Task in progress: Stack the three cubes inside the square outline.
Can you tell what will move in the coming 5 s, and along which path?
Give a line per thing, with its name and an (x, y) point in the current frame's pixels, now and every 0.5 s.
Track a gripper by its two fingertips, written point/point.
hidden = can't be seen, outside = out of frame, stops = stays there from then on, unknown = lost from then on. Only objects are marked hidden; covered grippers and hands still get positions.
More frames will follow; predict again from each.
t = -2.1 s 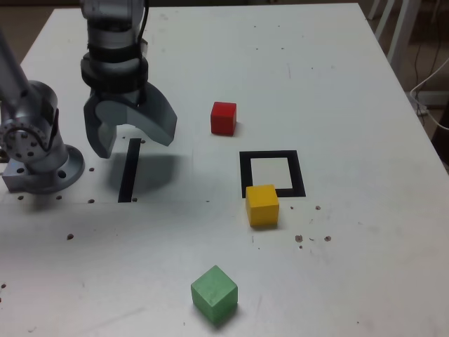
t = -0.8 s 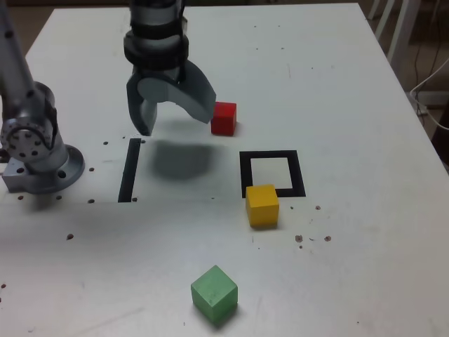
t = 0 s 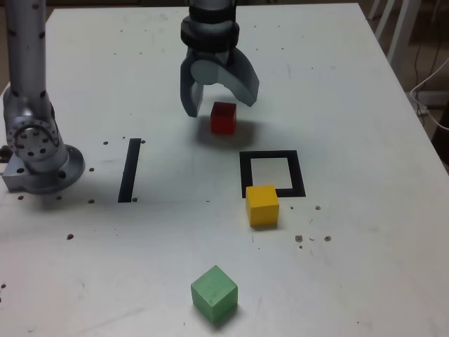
red cube: (223, 119) (223, 119) (223, 119) (220, 119) (232, 127) (247, 138) (256, 149) (264, 159) (269, 164) stops
gripper: (252, 120)/(199, 111) (249, 130)/(202, 120) (229, 126)/(216, 123) (226, 128)/(212, 125) (237, 131)/(223, 129) (257, 146)/(242, 145) (267, 160)/(252, 159) (270, 167)/(255, 166) (312, 174)/(254, 167) (306, 162)/(246, 156) (290, 161)/(227, 154)

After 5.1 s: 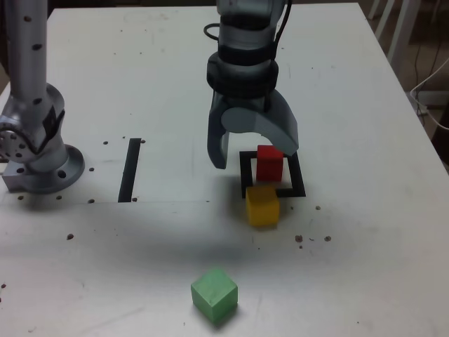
yellow cube: (262, 205) (262, 205) (262, 205) (261, 205) (256, 205) (249, 193) (247, 165) (259, 134) (267, 132) (270, 140) (267, 143)
gripper: (290, 165)/(226, 158) (290, 191)/(223, 182) (293, 214)/(229, 202) (278, 226)/(236, 217) (257, 223)/(240, 219) (254, 219)/(237, 215) (246, 182)/(228, 179) (269, 143)/(251, 141) (276, 152)/(259, 149) (275, 159)/(258, 156) (309, 169)/(250, 156)

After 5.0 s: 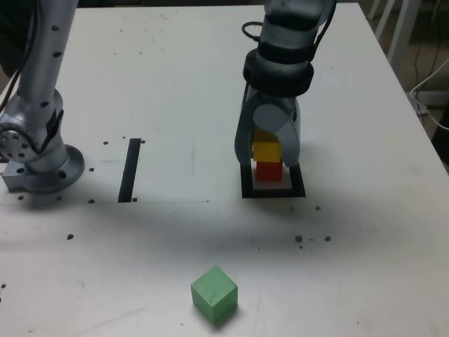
gripper: (309, 169)/(250, 156) (311, 168)/(250, 155) (306, 157)/(244, 145) (270, 147)/(205, 134) (240, 191)/(174, 164) (233, 243)/(171, 202) (237, 289)/(175, 242) (236, 336)/(177, 283) (238, 335)/(189, 290) (210, 307)/(194, 294) (206, 303)/(191, 290)

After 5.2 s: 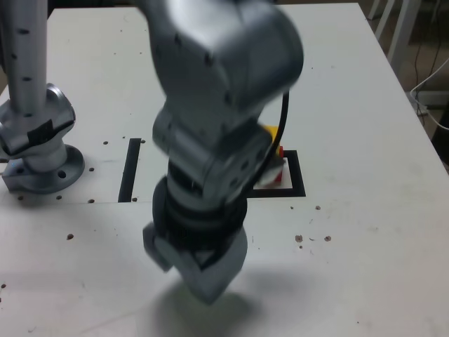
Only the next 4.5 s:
green cube: hidden hidden (252, 126) (263, 113) (269, 121) (272, 124) stops
gripper: (202, 281)/(187, 268) (231, 197)/(213, 187) (258, 144)/(240, 138) (270, 126)/(252, 122) (273, 136)/(256, 132) (318, 145)/(255, 129) (314, 138)/(250, 122) (270, 116)/(206, 101) (201, 113)/(138, 103) (150, 156)/(90, 143)

